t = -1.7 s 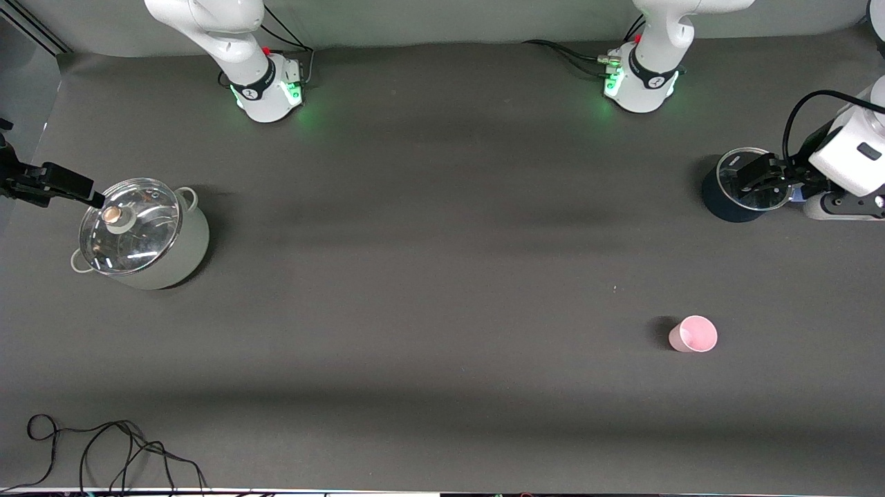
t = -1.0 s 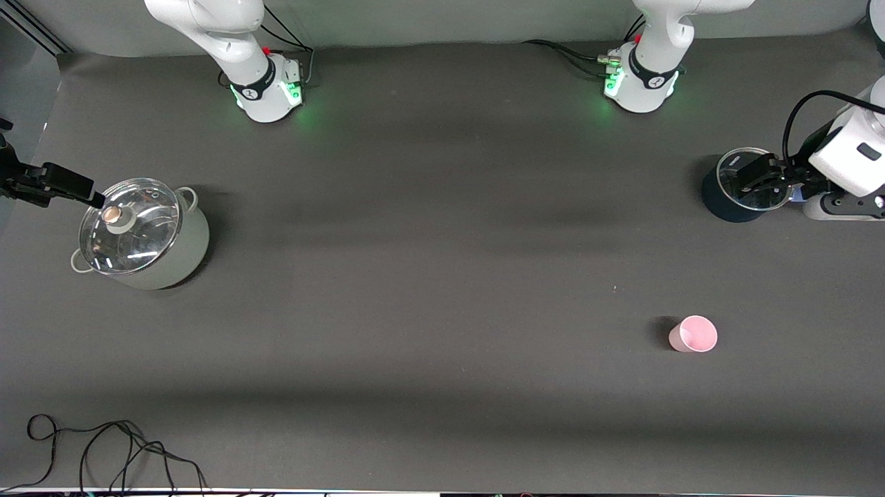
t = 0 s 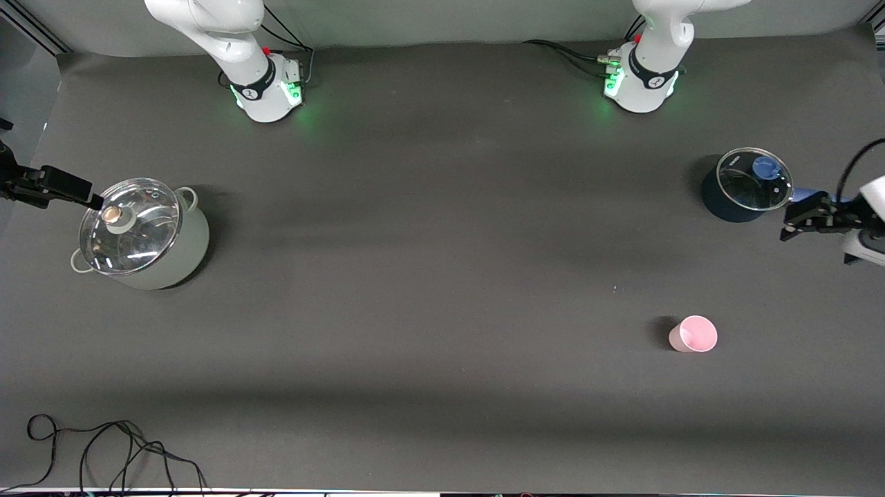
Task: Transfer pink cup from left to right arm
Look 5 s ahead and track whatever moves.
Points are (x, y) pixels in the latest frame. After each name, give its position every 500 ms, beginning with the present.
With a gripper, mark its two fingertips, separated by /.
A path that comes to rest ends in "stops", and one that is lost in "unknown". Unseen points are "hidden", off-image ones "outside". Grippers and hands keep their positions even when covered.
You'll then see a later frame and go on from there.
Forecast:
pink cup: (693, 334) (693, 334) (693, 334) (693, 334) (693, 334) (693, 334) (693, 334) (693, 334) (694, 335) (696, 341) (676, 358)
robot's left gripper: (784, 237)/(843, 259) (806, 248)/(849, 283) (777, 280)/(804, 319) (753, 295)/(773, 334) (724, 305)/(744, 341) (705, 311)/(727, 345) (688, 318)/(710, 352) (675, 326)/(697, 359) (669, 331)/(688, 359) (670, 336)/(686, 359) (652, 356)/(670, 380)

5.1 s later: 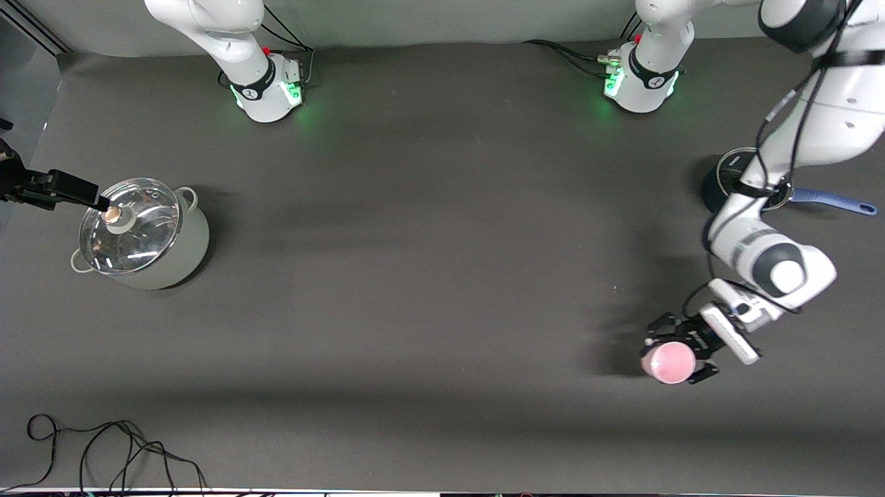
pink cup: (669, 362) (579, 340) (522, 296) (487, 259) (452, 222) (440, 208) (440, 208) (440, 208) (438, 209) (434, 211) (429, 214)
robot's left gripper: (642, 358)/(661, 381) (553, 337)/(572, 362) (495, 295)/(517, 322) (430, 224)/(451, 252) (419, 213)/(442, 240) (419, 214)/(442, 241) (419, 214)/(442, 241) (419, 214)/(442, 241) (416, 211)/(438, 238) (416, 211)/(441, 240) (420, 212)/(456, 251)
robot's right gripper: (56, 204)/(105, 206) (75, 211)/(120, 212) (124, 199)/(162, 215) (229, 182)/(263, 211) (320, 170)/(350, 201) (392, 157)/(426, 182) (400, 181)/(434, 208) (401, 180)/(431, 204) (419, 197)/(423, 200) stops

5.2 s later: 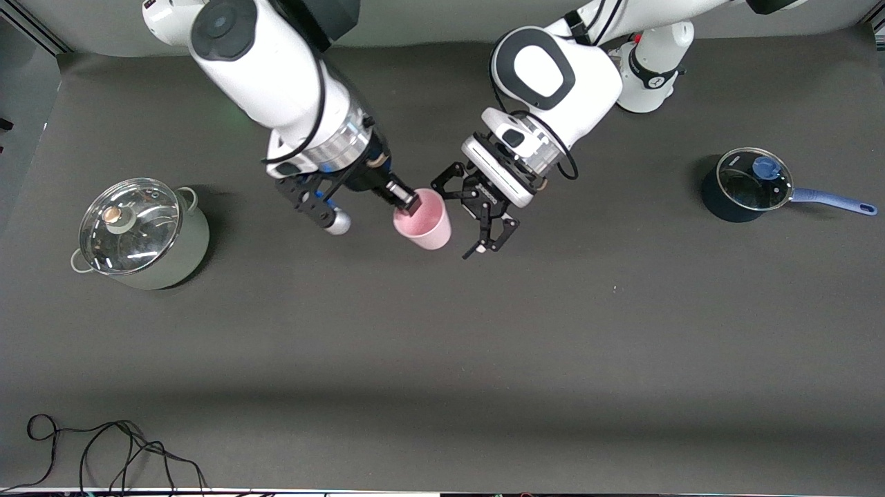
pink cup: (423, 220) (333, 231) (236, 248) (220, 272) (233, 281) (242, 282) stops
robot's left gripper: (428, 220)/(463, 257) (466, 259)/(505, 291) (507, 290)/(541, 324) (539, 286)/(566, 324) (557, 275)/(575, 312) (604, 241)/(627, 273) (690, 220)/(734, 241) (752, 219)/(807, 225) (769, 219)/(827, 219) (760, 216)/(818, 213) (763, 206)/(820, 206)
robot's right gripper: (408, 210)/(411, 212) (319, 224)/(323, 226) (217, 246)/(221, 246) (190, 276)/(194, 276) (217, 282)/(220, 282) (229, 281)/(232, 281) (209, 277)/(234, 278) (140, 247)/(182, 247) (89, 208)/(136, 208) (75, 201)/(123, 202) (75, 200)/(123, 201)

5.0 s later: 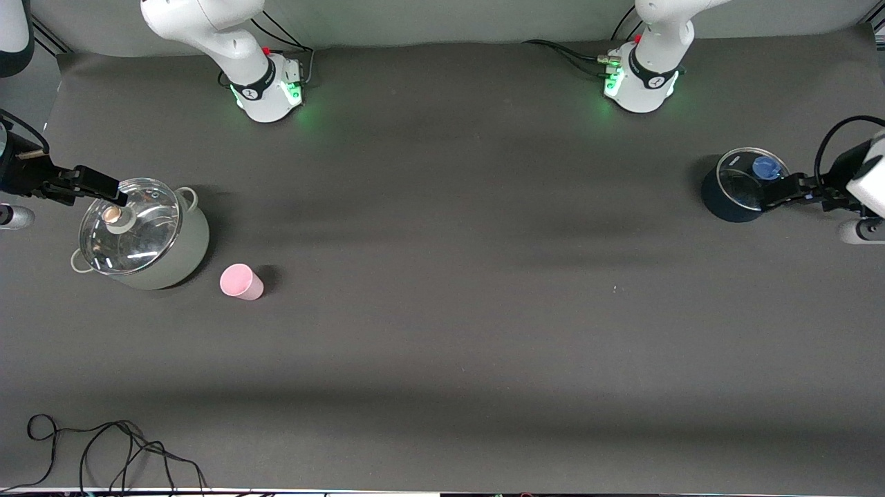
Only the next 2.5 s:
robot's left gripper: (763, 206)/(820, 206) (748, 206)/(806, 207) (745, 207)/(804, 209) (745, 208)/(803, 209) stops
robot's right gripper: (75, 200)/(123, 201) (68, 206)/(118, 207) (55, 208)/(104, 209) (43, 204)/(96, 200) (42, 204)/(96, 199) (52, 196)/(104, 190)

